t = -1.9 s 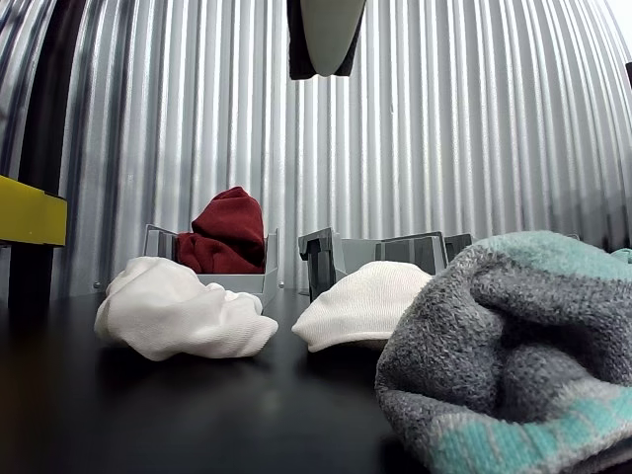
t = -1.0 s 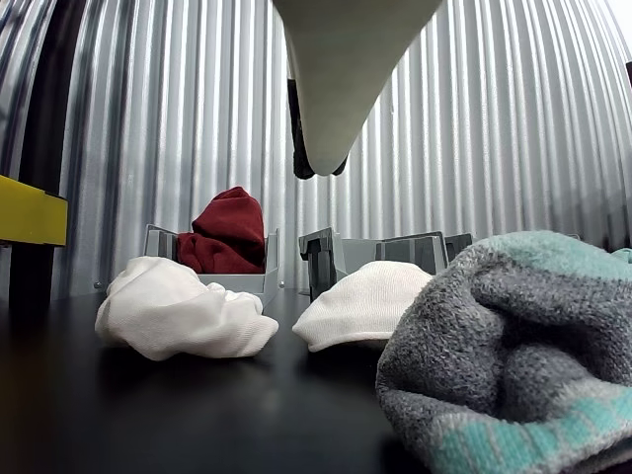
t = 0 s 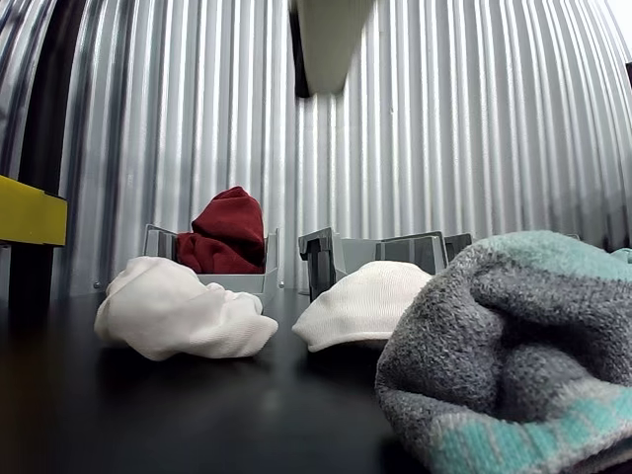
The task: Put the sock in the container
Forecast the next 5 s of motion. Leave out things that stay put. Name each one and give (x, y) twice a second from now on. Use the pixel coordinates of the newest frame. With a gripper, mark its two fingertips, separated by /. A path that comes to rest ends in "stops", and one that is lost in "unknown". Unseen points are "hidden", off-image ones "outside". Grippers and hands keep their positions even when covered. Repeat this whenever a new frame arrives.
grey and teal sock: (523, 355) (488, 357) (452, 359) (405, 359) (342, 358) (289, 357) (279, 357) (270, 357) (264, 359) (266, 364) (271, 345)
white robot gripper: (311, 96)/(325, 93) (314, 95)/(328, 93) (316, 94)/(330, 93) (320, 99)/(334, 99) (324, 113)/(338, 114) (319, 127)/(342, 130) (280, 140)/(341, 146) (241, 152)/(341, 162) (215, 182)/(342, 203) (210, 237)/(344, 282) (215, 264)/(345, 324)

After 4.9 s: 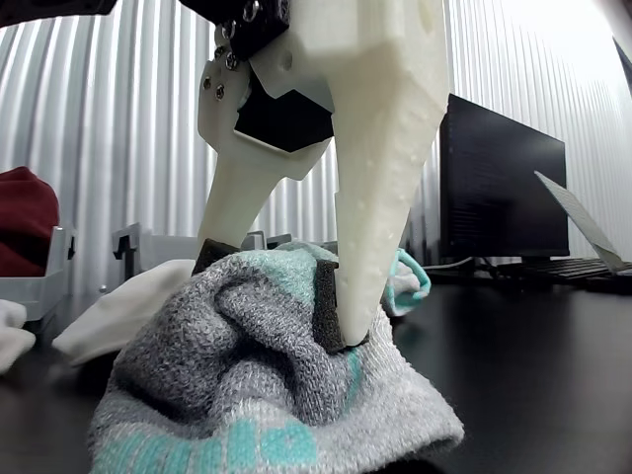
grey and teal sock: (267, 367) (289, 258) (312, 148) (313, 142) (310, 169) (310, 207) (312, 226) (320, 254) (323, 263) (315, 263) (309, 263)
white robot gripper: (205, 281)/(346, 346) (255, 196)/(342, 236) (304, 111)/(338, 127) (314, 118)/(329, 128) (314, 152)/(323, 162) (314, 190)/(321, 200) (306, 195)/(320, 217) (294, 180)/(318, 215) (309, 163)/(320, 172) (314, 105)/(324, 107) (319, 54)/(331, 57)

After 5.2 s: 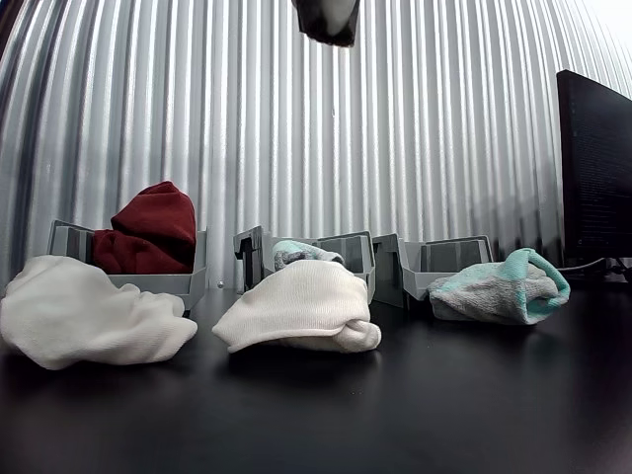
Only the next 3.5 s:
grey and teal sock: (308, 264) (324, 264) (344, 264) (349, 264) (349, 264) (328, 264) stops
white robot gripper: (322, 39)/(335, 42) (317, 83)/(330, 81) (316, 105)/(331, 102) (315, 66)/(331, 62) (313, 72)/(328, 69) (312, 73)/(323, 71) stops

